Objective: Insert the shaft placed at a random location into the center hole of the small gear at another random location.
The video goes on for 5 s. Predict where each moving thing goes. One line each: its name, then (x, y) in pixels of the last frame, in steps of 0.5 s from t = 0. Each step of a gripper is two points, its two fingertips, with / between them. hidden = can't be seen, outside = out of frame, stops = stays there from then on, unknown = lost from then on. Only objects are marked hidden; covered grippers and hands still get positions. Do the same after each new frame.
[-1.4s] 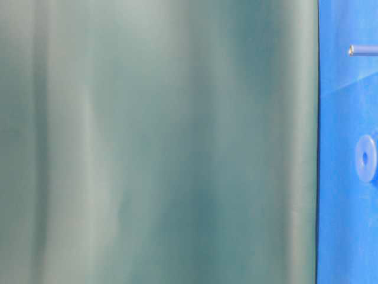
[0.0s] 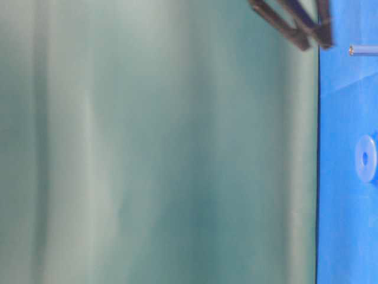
light blue shaft with metal tip: (371, 50) (371, 50) (365, 50) (336, 49) (323, 65) (322, 120) (323, 155) (338, 159) (356, 158) (373, 158) (376, 158)
black robot gripper: (328, 47)/(306, 49) (369, 57)/(346, 55) (354, 58)/(347, 59) (321, 56)/(315, 57) (306, 71)/(301, 72) (305, 127)/(301, 127) (306, 164)/(303, 163) (321, 168)/(318, 167) (341, 168)/(337, 167) (359, 169)/(355, 167) (363, 169)/(358, 167)

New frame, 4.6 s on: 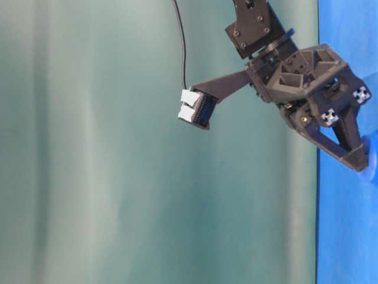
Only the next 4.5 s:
black robot gripper: (363, 169)/(358, 167) (363, 169)/(358, 167) (318, 168)/(314, 168) (273, 167)/(269, 168) (269, 147)/(264, 148) (258, 93)/(248, 95) (252, 80)/(241, 83) (249, 80)/(239, 83) stops

